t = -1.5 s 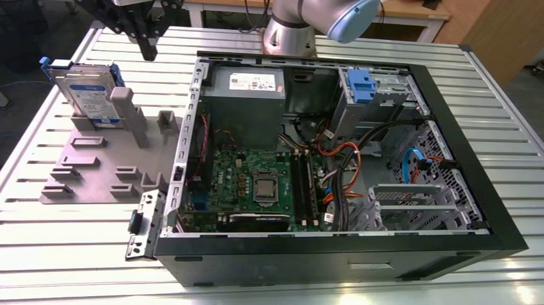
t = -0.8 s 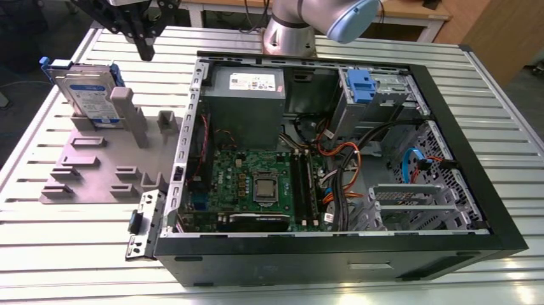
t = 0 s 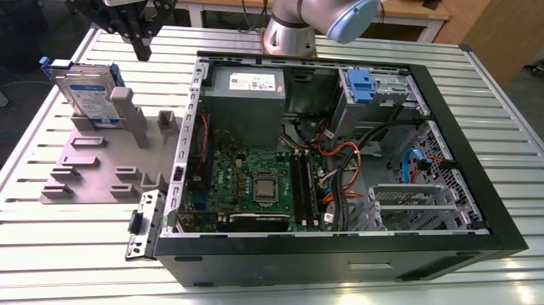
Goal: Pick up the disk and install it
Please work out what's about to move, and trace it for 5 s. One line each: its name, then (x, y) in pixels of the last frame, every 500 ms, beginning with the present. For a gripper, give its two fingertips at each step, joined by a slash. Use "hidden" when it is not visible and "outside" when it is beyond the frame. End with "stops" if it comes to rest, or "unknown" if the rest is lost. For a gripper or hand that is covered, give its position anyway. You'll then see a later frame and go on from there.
black robot gripper: (141, 59)/(146, 58) (139, 59)/(144, 58) (138, 59)/(143, 58) (136, 59)/(141, 58) (134, 59)/(139, 58) (133, 59)/(138, 58) (132, 59)/(137, 58) (132, 59)/(137, 58) (128, 58)/(133, 57) (123, 56)/(128, 55) (118, 54)/(123, 53)

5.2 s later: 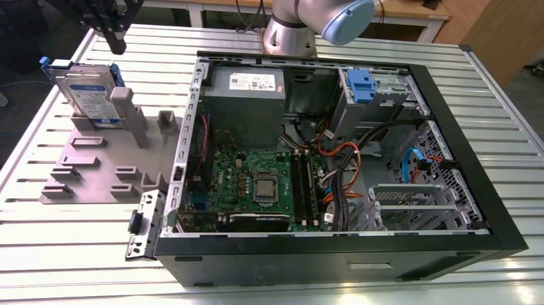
black robot gripper: (116, 53)/(122, 53) (116, 53)/(121, 53) (115, 53)/(120, 53) (115, 53)/(120, 53) (113, 53)/(119, 53) (111, 53)/(116, 53) (106, 53)/(111, 52) (101, 53)/(106, 52) (97, 53)/(102, 52) stops

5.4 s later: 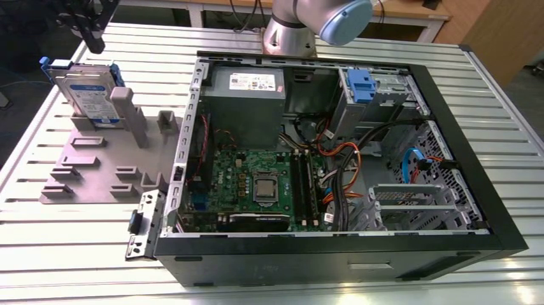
black robot gripper: (95, 53)/(100, 52) (87, 50)/(92, 49) (75, 48)/(81, 47) (64, 47)/(69, 46) (57, 49)/(62, 48) (51, 52)/(56, 51) stops

